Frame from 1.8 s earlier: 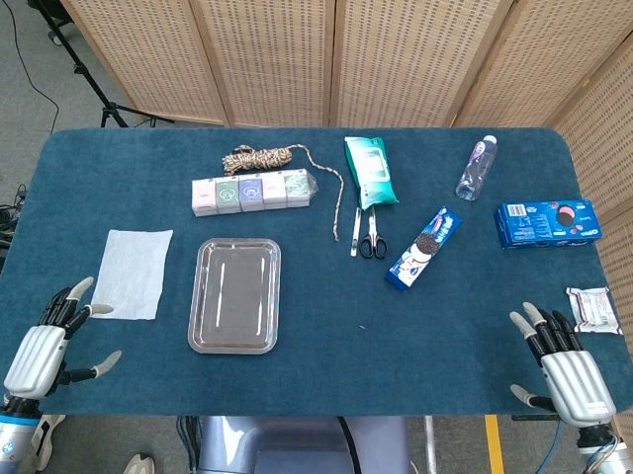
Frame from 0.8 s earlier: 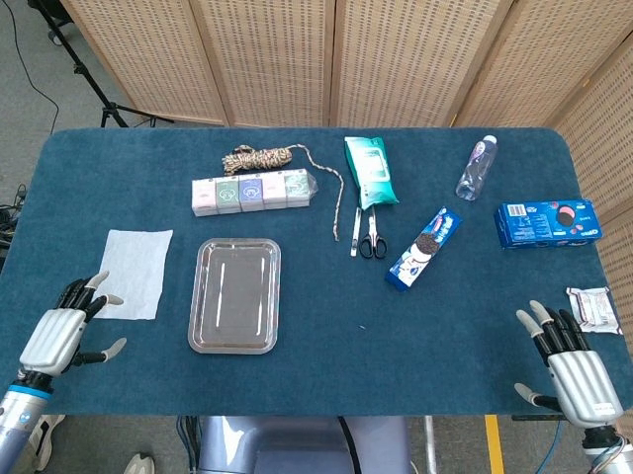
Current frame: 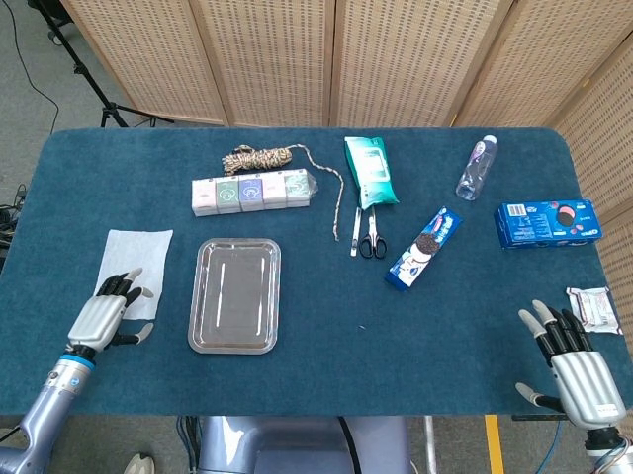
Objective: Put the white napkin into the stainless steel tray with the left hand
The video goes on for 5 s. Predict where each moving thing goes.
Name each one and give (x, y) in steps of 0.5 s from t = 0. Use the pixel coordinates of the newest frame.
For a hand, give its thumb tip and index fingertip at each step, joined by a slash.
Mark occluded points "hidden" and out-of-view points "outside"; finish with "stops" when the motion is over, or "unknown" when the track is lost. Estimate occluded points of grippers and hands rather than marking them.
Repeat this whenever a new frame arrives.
left hand: (152, 324)/(152, 295) (159, 332)/(161, 303) (157, 330)/(159, 302) (154, 331)/(155, 303) (150, 330)/(152, 303) (151, 327)/(153, 301) (150, 324)/(152, 301) (145, 319)/(148, 302) (140, 315)/(145, 302) (139, 311)/(143, 306) (139, 307)/(141, 306)

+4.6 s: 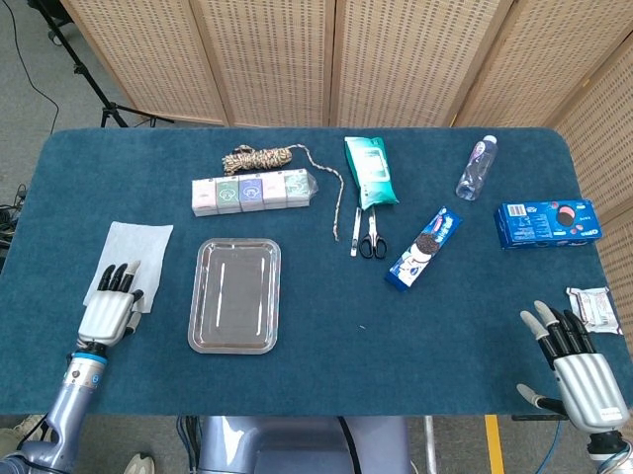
white napkin: (130, 267) (135, 263) (139, 260) (149, 256) (169, 254) (195, 259) (219, 268) (228, 272) (235, 273) (244, 275) (247, 277)
left hand: (139, 310)/(142, 307) (139, 307)/(141, 306) (139, 300)/(140, 300) (147, 287)/(149, 286) (166, 274)/(168, 273) (190, 279)/(193, 278) (207, 292)/(210, 290) (219, 301)/(223, 298) (230, 309)/(234, 304) (236, 315)/(238, 312) (235, 320)/(236, 317)

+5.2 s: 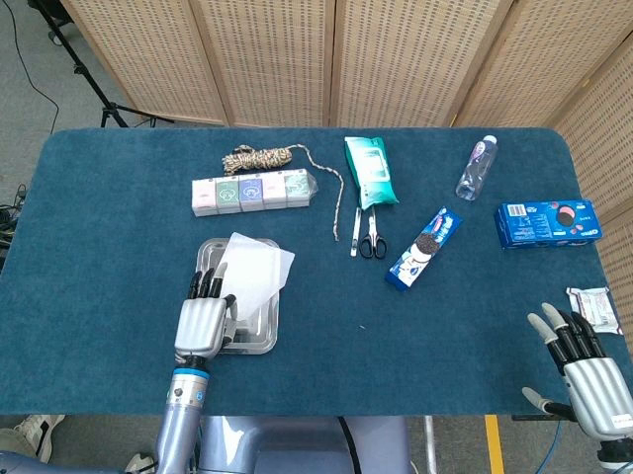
white napkin: (245, 277) (224, 276) (224, 282) (236, 289) (235, 295) stops
left hand: (233, 321)/(234, 319) (211, 318)/(211, 315) (220, 330)/(220, 327) (235, 338)/(235, 334) (254, 349)/(243, 329) (245, 347)/(237, 327) (240, 340)/(233, 320) (252, 332)/(245, 312) (259, 327)/(252, 308) (261, 327)/(254, 307) (260, 321)/(253, 301)
right hand: (522, 388)/(528, 314) (522, 393)/(526, 320) (525, 401)/(528, 327) (533, 406)/(537, 331) (533, 405)/(537, 331) (535, 404)/(541, 330) (536, 407)/(543, 333) stops

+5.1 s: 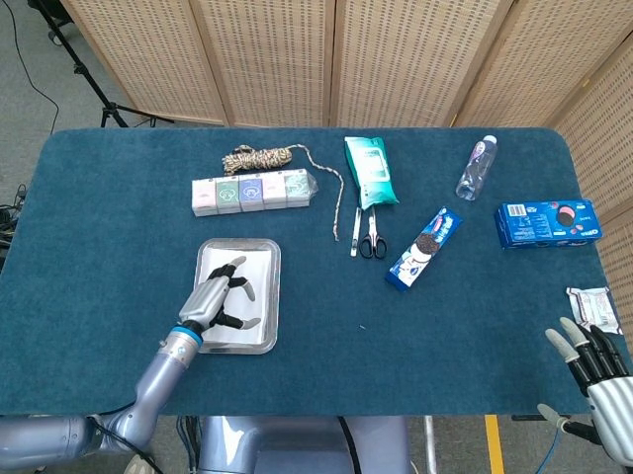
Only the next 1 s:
left hand: (260, 320)/(253, 300) (228, 316)/(219, 293) (152, 345)/(143, 322)
right hand: (538, 405)/(546, 330) (535, 404)/(542, 329) (526, 397)/(527, 323)

